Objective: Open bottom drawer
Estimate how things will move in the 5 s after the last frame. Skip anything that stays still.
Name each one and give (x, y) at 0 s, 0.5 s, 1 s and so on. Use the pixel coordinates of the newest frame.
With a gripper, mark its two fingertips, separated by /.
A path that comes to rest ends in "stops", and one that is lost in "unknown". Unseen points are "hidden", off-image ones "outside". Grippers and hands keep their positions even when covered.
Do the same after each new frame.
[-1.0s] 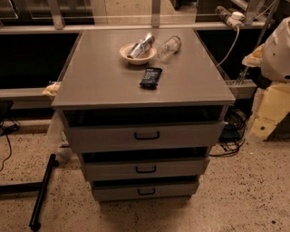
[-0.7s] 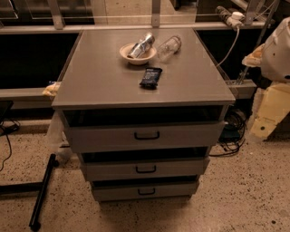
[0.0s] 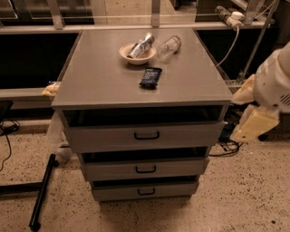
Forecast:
robot gripper with yellow fingers: (232, 100)/(233, 139) (221, 121)/(222, 146) (210, 141)/(210, 154) (200, 161)/(200, 165) (191, 177)/(191, 181) (177, 176)/(177, 179) (172, 180)/(172, 182) (172, 186)/(172, 189) (172, 193)/(172, 195) (173, 196)/(173, 198) (173, 198)/(173, 200)

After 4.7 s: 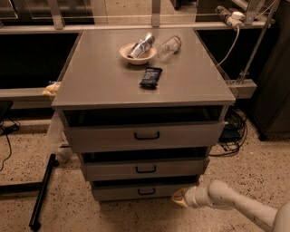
robot gripper with yellow fingers: (173, 197)/(173, 199) (173, 198)/(173, 201) (174, 194)/(173, 204) (176, 188)/(172, 209) (177, 181)/(171, 214) (176, 177)/(170, 212) (175, 177)/(169, 211) (175, 178)/(169, 213) (175, 179)/(171, 215) (175, 181)/(173, 217) (177, 184)/(175, 220)

